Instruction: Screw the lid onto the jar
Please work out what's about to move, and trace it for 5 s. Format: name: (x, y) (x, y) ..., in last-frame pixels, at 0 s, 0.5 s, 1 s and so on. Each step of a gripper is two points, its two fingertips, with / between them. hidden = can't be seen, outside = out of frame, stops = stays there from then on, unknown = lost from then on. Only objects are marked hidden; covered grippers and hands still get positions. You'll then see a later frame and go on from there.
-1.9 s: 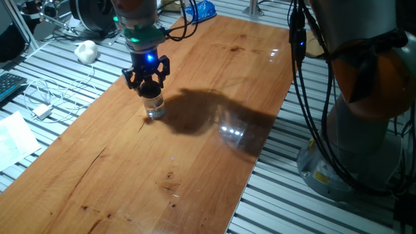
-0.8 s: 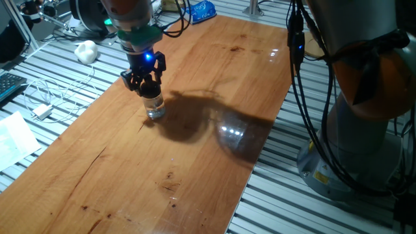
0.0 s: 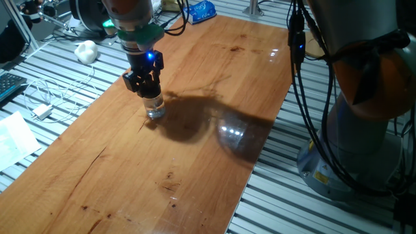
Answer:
gripper: (141, 94)/(156, 82) (142, 94)/(155, 83) (141, 93)/(156, 84) (140, 93)/(157, 85) (139, 93)/(157, 83) (139, 92)/(154, 80) (136, 88)/(152, 71) (138, 89)/(150, 71) (140, 90)/(147, 71) stops

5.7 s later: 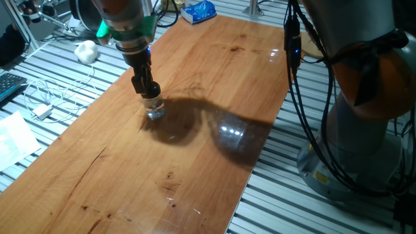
gripper: (146, 96)/(149, 80) (145, 96)/(149, 81) (146, 95)/(149, 82) (145, 95)/(150, 82) (144, 96)/(151, 83) (143, 96)/(153, 84) stops

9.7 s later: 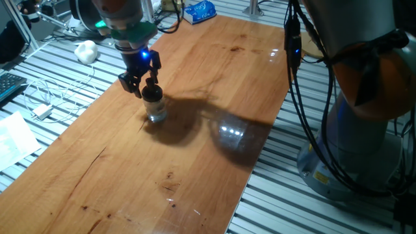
gripper: (139, 95)/(153, 82) (140, 95)/(151, 81) (142, 97)/(150, 82) (144, 99)/(150, 82) (146, 100)/(152, 80) stops

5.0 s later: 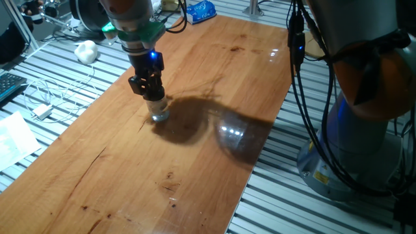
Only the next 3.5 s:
gripper: (147, 98)/(158, 85) (148, 100)/(158, 87) (147, 101)/(159, 87) (146, 98)/(158, 84) (145, 96)/(157, 81) (145, 94)/(157, 79) (142, 79)/(152, 67) (145, 65)/(149, 59)

